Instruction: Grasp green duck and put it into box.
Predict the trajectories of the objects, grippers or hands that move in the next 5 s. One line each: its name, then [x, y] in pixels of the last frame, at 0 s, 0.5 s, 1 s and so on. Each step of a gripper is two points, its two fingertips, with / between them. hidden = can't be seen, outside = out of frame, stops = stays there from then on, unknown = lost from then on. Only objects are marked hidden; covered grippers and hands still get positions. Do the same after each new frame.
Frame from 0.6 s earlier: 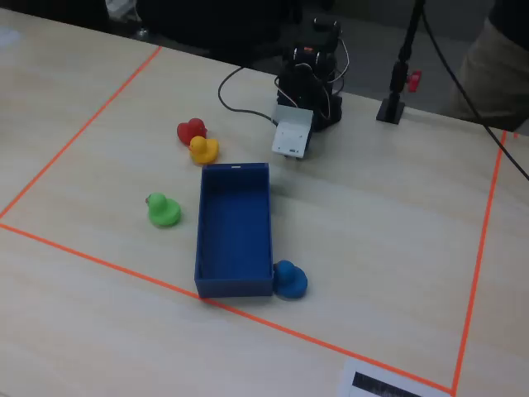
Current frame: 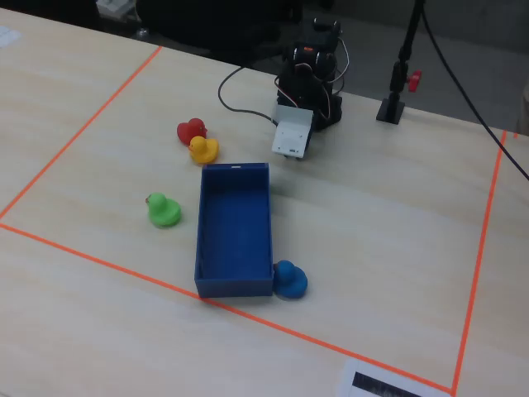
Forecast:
gripper: [289, 158]/[294, 159] [290, 158]/[294, 159] [290, 158]/[294, 159] [290, 158]/[294, 159] [289, 152]/[289, 152] [233, 110]/[235, 111] [132, 151]/[145, 159] [91, 190]/[101, 199] [128, 185]/[143, 200] [151, 193]/[170, 209] [163, 204]/[185, 221]

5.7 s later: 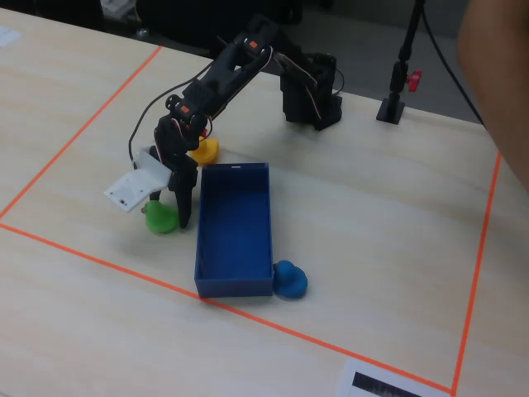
green rubber duck: [160, 218] [153, 214] [143, 196] [165, 168] [221, 171] [239, 195] [244, 217] [248, 225] stops
gripper: [154, 213]/[176, 231] [152, 216]/[165, 226] [149, 210]/[153, 213] [153, 163]/[156, 166] [239, 172]/[244, 174] [246, 204]/[251, 206] [230, 208]/[248, 215] [220, 186]/[226, 188] [261, 154]/[261, 154] [283, 156]/[283, 156] [288, 156]/[288, 156]

